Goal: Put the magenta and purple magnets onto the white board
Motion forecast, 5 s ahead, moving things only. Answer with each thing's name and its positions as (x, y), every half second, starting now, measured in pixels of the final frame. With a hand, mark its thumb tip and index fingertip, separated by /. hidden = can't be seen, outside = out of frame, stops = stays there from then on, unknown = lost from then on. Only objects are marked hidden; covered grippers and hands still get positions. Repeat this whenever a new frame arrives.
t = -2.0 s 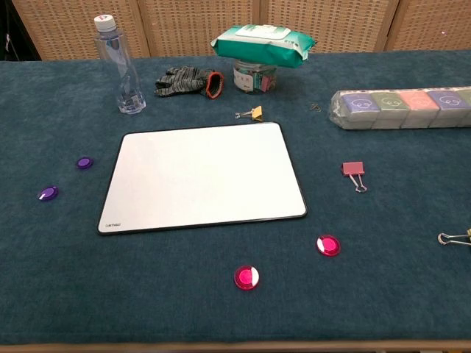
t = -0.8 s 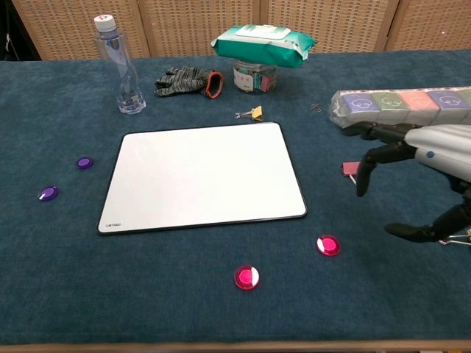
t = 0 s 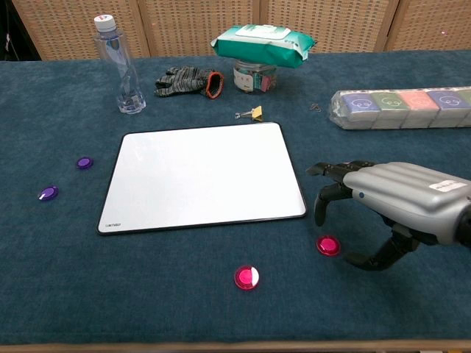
magenta round magnet: (328, 245) (328, 245) (328, 245) (330, 254) (310, 211) (274, 188) (265, 188) stops
right robot hand: (345, 257)/(319, 225) (340, 261)/(316, 229) (341, 262)/(321, 234) (336, 262)/(326, 243) (317, 221)/(308, 202) (280, 198)/(274, 180) (272, 198)/(252, 165) (256, 254)/(224, 214) (243, 293)/(211, 254) (247, 296)/(222, 263) (249, 294)/(235, 271)

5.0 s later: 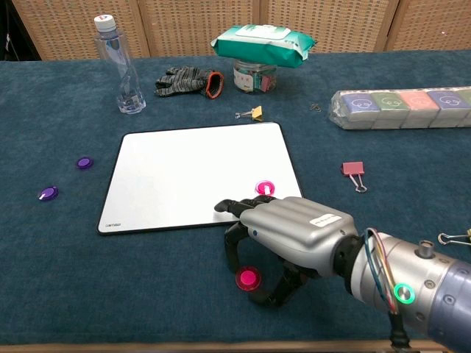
magenta round magnet: (248, 278) (255, 277) (247, 218) (266, 169) (268, 155) (270, 160) stops
right robot hand: (249, 294)/(235, 271) (254, 293)/(243, 270) (244, 232)/(237, 211) (263, 181)/(260, 163) (263, 165)/(262, 149) (265, 160)/(259, 140) (291, 142)/(282, 115) (448, 143)/(419, 55) outside outside outside
left robot hand: outside outside outside outside outside outside outside outside (0, 179)/(23, 146) (16, 192)/(37, 162) (38, 203)/(58, 177)

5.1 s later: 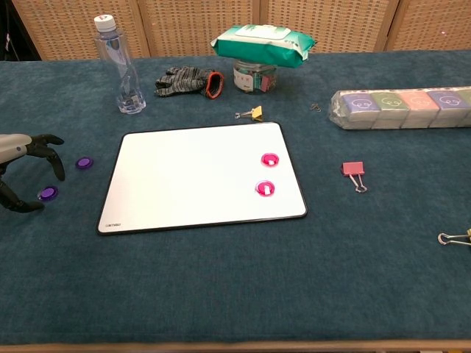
purple round magnet: (49, 193) (48, 193) (47, 192) (51, 184) (86, 164) (137, 170) (151, 180) (155, 189) stops
left robot hand: (43, 205)/(62, 179) (50, 205)/(64, 184) (51, 202)/(58, 188) (55, 193)/(63, 181) (88, 174)/(98, 161) (137, 181)/(149, 168) (150, 191)/(163, 179) (130, 182)/(151, 161) (96, 161)/(119, 133) (80, 171)/(98, 149) (85, 171)/(98, 154)

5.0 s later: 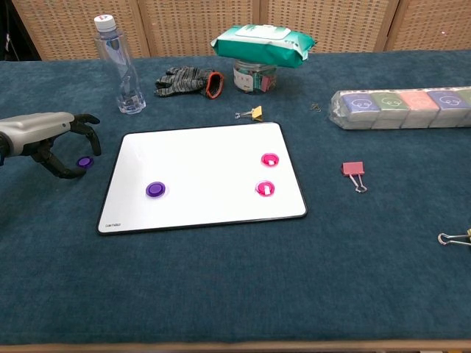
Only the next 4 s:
purple round magnet: (85, 163) (85, 162) (84, 163) (87, 163) (93, 154) (124, 142) (158, 147) (165, 155) (169, 160)
left robot hand: (85, 171)/(98, 154) (82, 171)/(93, 155) (73, 173)/(87, 157) (84, 171)/(94, 158) (90, 162)/(101, 149) (120, 150)/(132, 138) (154, 155)/(167, 144) (161, 162)/(173, 151) (165, 168)/(177, 156)

